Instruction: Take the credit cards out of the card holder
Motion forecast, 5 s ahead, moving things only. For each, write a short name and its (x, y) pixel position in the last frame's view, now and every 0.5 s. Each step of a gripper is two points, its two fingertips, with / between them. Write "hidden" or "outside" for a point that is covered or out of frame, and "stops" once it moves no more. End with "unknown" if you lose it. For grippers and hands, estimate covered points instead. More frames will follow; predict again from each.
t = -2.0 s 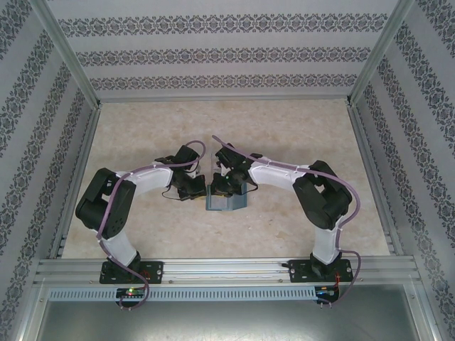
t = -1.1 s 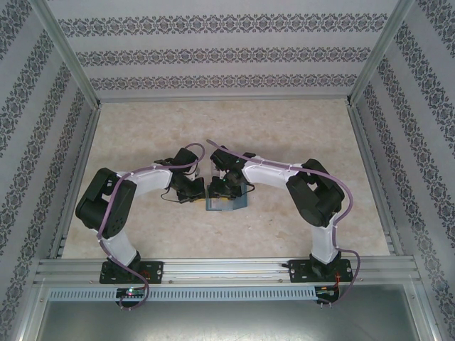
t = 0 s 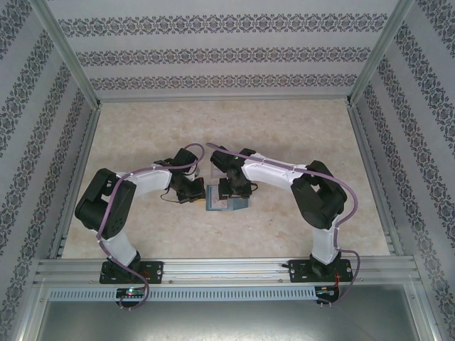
robot's left gripper: (206, 198)/(206, 198) (206, 198)/(206, 198) (206, 198)/(206, 198) (205, 198)/(206, 198) (205, 196)/(205, 196) (207, 191)/(208, 191) (213, 190)/(213, 190) (219, 192)/(220, 192) stops
robot's right gripper: (225, 199)/(238, 198) (227, 199)/(228, 199) (231, 199)/(231, 199) (237, 199)/(240, 199) (239, 199)/(252, 198) (234, 192)/(258, 190) (227, 185)/(240, 187) (223, 189)/(228, 191) (222, 193)/(226, 194) (222, 194)/(225, 194) (221, 193)/(229, 195)

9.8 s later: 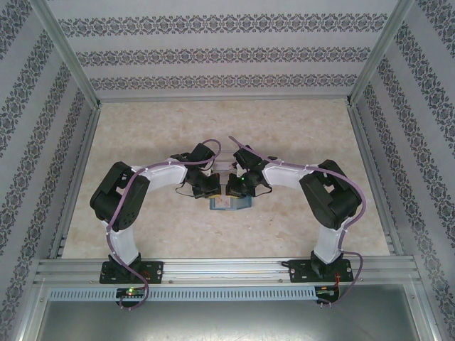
pink floral credit card: (223, 196) (224, 196) (228, 196) (228, 196) (228, 196) (230, 196) (233, 196) (235, 196) (237, 195) (239, 194) (241, 193)
robot's right gripper: (227, 195)/(228, 196) (223, 195)/(230, 196) (226, 194)/(234, 196) (229, 194)/(236, 195) (230, 196)/(235, 197) (232, 196)/(233, 197) (236, 195)/(237, 195) (244, 195)/(244, 195) (241, 193)/(243, 193) stops

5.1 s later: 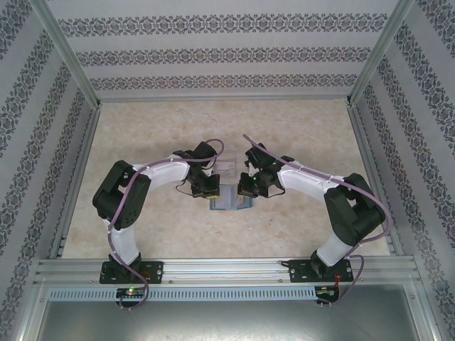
pink floral credit card: (241, 193) (243, 190) (243, 183) (240, 174) (233, 163) (227, 158) (226, 163) (224, 167) stops
robot's left gripper: (219, 196)/(219, 196) (217, 192)/(217, 192) (205, 194)/(206, 193) (200, 195)/(202, 194) (193, 194)/(194, 194) (189, 194)/(191, 194) (188, 194)/(190, 193) (188, 195)/(189, 194) (188, 195)/(190, 195) (191, 195)/(193, 194) (194, 193)/(196, 192)
robot's right gripper: (239, 194)/(240, 194) (241, 191)/(241, 191) (238, 179)/(238, 178) (239, 174)/(239, 174) (231, 160)/(231, 159) (225, 159)/(225, 158) (225, 163)/(225, 162) (224, 168)/(224, 167) (226, 168)/(225, 165) (227, 170)/(228, 165) (222, 160)/(225, 157)

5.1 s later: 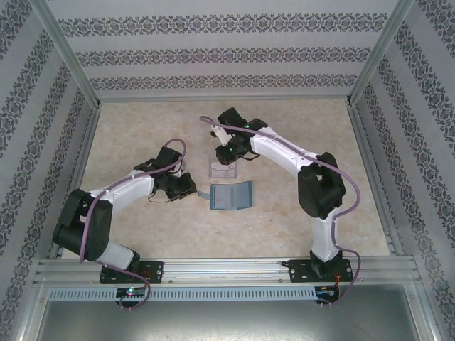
robot's left gripper: (195, 192)/(197, 191) (202, 187)/(203, 186) (215, 191)/(215, 191) (215, 195)/(215, 195) stops
robot's right gripper: (221, 160)/(225, 157) (220, 168)/(224, 168) (221, 185)/(225, 186) (217, 193)/(221, 194) (216, 197)/(219, 198) (219, 199)/(223, 199) (220, 199)/(229, 200) (220, 199)/(233, 199) (223, 200)/(236, 199) (228, 199)/(232, 199) (232, 197)/(234, 197)

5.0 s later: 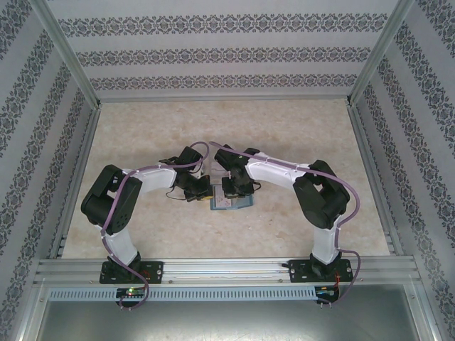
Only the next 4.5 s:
robot's left gripper: (214, 196)/(214, 196) (214, 196)/(214, 196) (214, 196)/(214, 196) (213, 194)/(213, 193) (222, 190)/(222, 190) (222, 198)/(222, 198) stops
robot's right gripper: (232, 197)/(234, 197) (240, 198)/(245, 197) (246, 200)/(252, 199) (247, 198)/(254, 197) (242, 194)/(248, 194) (227, 193)/(231, 194) (224, 195)/(229, 196) (225, 196)/(229, 197) (228, 196)/(232, 197) (229, 196)/(233, 197)

